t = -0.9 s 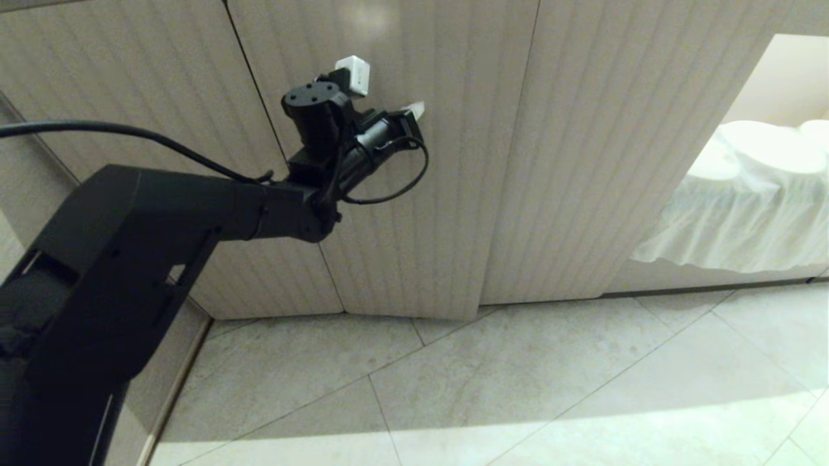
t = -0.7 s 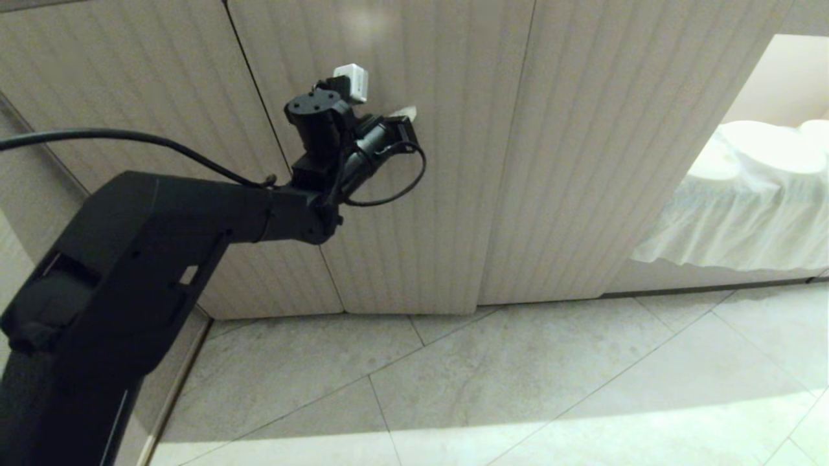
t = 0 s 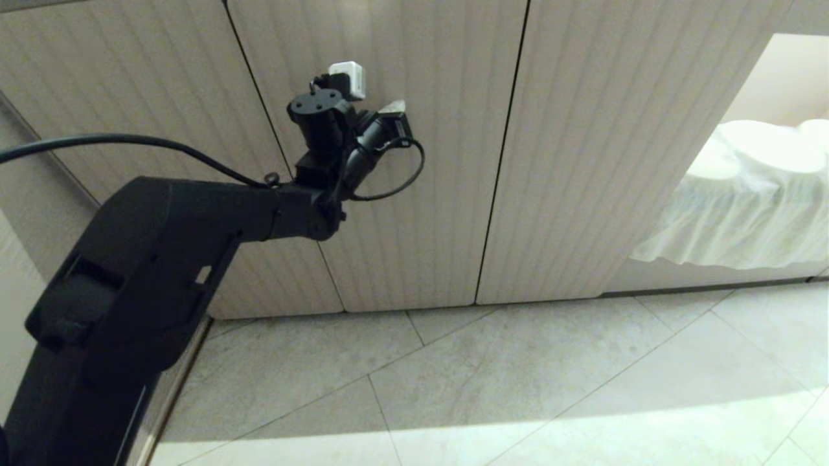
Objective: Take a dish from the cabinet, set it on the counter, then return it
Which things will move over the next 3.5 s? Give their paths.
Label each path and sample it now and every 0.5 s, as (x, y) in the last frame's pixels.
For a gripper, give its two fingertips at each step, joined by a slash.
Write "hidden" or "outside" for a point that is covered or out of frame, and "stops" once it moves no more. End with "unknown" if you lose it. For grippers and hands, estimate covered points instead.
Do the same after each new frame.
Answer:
robot's left gripper: (392, 101)/(394, 101) (381, 110)/(383, 110) (310, 156)/(312, 156) (221, 220)/(224, 221) (116, 357)/(119, 358) outside outside outside

